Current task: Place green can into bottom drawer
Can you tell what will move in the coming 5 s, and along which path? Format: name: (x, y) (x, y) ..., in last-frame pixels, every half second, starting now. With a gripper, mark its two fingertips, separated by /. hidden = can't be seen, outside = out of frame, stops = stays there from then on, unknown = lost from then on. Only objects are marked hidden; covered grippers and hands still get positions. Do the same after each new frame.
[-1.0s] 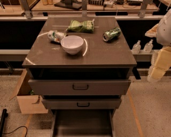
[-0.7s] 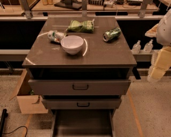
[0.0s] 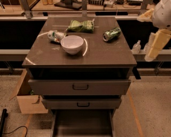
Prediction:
robot gripper: (137, 19)/(147, 60) (126, 23)/(141, 56) (121, 24)/(135, 52) (119, 21)/(132, 50) (119, 17)/(130, 48) (119, 12)/(128, 45) (118, 10)/(126, 43) (115, 9)/(125, 42) (113, 9)/(124, 40) (110, 14)/(118, 40) (106, 20)/(112, 39)

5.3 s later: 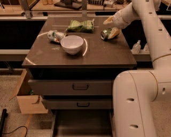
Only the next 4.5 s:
green soda can: (110, 33) (105, 34) (104, 34) (109, 25) (113, 17) (116, 12) (117, 17) (118, 16) (129, 3) hidden
robot gripper: (104, 23)/(108, 38) (96, 29)/(100, 41) (95, 30)/(99, 41) (101, 22)/(103, 32) (107, 14)/(107, 23) (112, 8)/(110, 16) (114, 10)/(110, 18) (115, 8)/(111, 17) outside outside

